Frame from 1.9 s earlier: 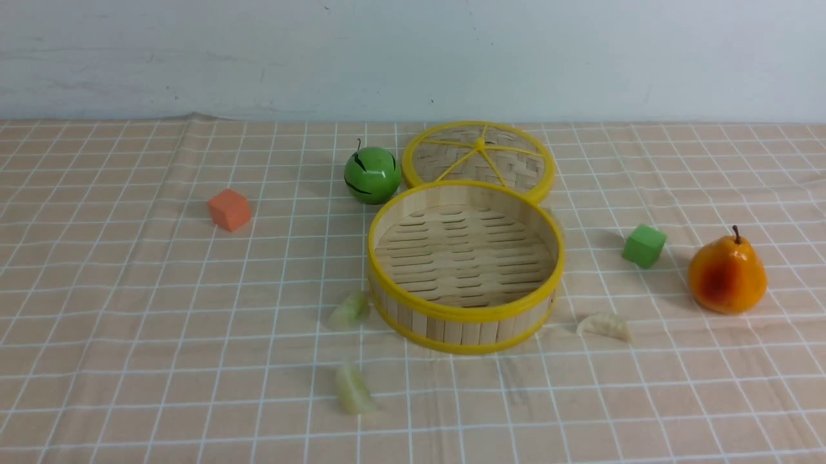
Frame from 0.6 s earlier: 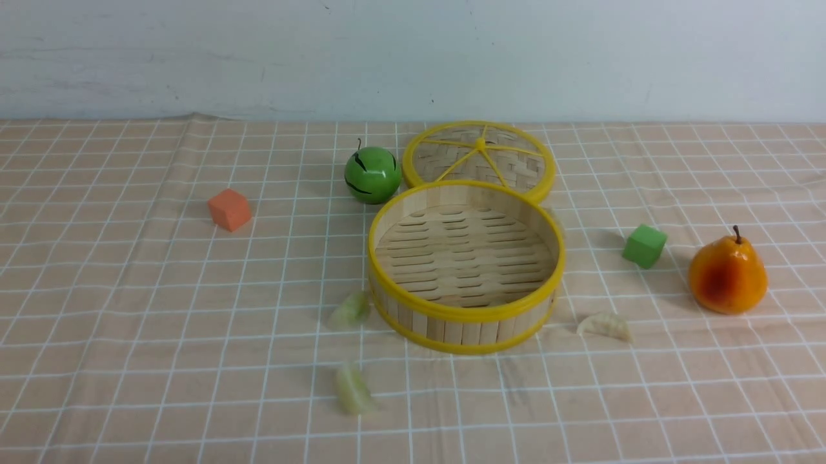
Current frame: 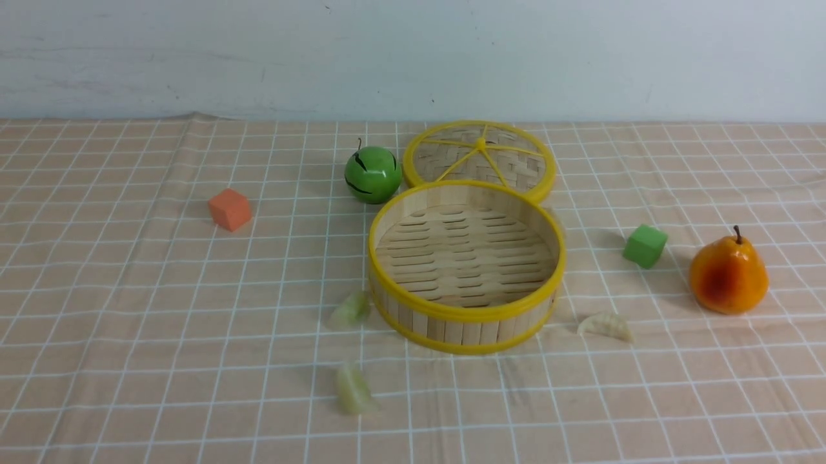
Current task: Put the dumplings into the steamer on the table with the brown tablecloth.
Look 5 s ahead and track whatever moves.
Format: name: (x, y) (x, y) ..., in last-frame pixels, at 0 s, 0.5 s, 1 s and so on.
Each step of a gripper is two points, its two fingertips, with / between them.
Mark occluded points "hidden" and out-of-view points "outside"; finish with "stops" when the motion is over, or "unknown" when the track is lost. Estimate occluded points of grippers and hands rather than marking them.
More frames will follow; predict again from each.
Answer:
pale green dumpling: (348, 311) (348, 311) (348, 311) (348, 311) (348, 311) hidden hidden (454, 237) (444, 238) stops
pale green dumpling: (354, 391) (354, 391) (354, 391) (354, 391) (354, 391) (354, 391) (354, 391) (354, 391) (354, 391) (361, 376) (403, 301)
robot's left gripper: outside outside (263, 345)/(263, 345) (340, 283)/(363, 289) (345, 306)/(365, 315) (405, 169)/(429, 172) (426, 229)/(456, 230) (388, 184)/(442, 185) (320, 371)/(363, 371) (345, 394)/(368, 395) (411, 235)/(435, 237)
robot's right gripper: outside outside outside (751, 451)/(766, 445) (744, 441)/(759, 435) (739, 431)/(756, 425) (739, 431)/(757, 425) (739, 435)/(757, 428) (730, 439)/(749, 432) stops

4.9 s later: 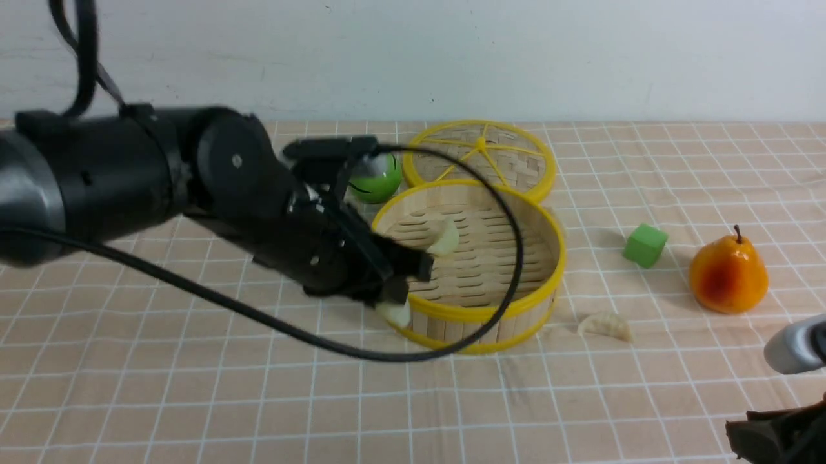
pale green dumpling: (392, 305) (444, 284) hidden (443, 280) stops
white dumpling: hidden hidden hidden hidden hidden hidden (560, 205) (510, 218) (496, 253) stops
robot's left gripper: (382, 291)/(406, 294) (439, 269)/(459, 273) (427, 227)/(475, 238) (247, 68)/(248, 69) (25, 392)/(25, 392) (26, 441)/(26, 441) (15, 415)/(15, 415) (4, 396)/(4, 396) (8, 398)/(8, 398) outside outside
robot's right gripper: (727, 437)/(749, 430) (726, 436)/(749, 428) (725, 430)/(749, 421) (664, 301)/(694, 293) (594, 207)/(621, 205) (545, 208)/(573, 209) (548, 196)/(563, 195) (476, 257)/(491, 253) (503, 182)/(541, 166) (612, 328)/(646, 316) (589, 330)/(609, 321)

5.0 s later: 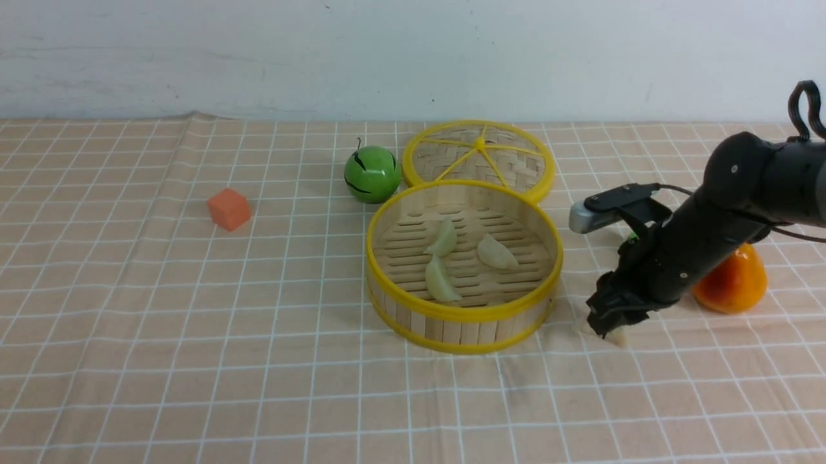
white dumpling: (605, 330) (583, 342) (587, 343) (595, 337) (585, 297) (476, 265) (460, 283) stops
robot's right gripper: (589, 330)/(609, 321) (610, 319)/(611, 318) (592, 283)/(598, 280) (581, 342)/(592, 336) (579, 264)/(590, 259) (471, 263)/(480, 259) (554, 186)/(575, 177) outside outside outside outside

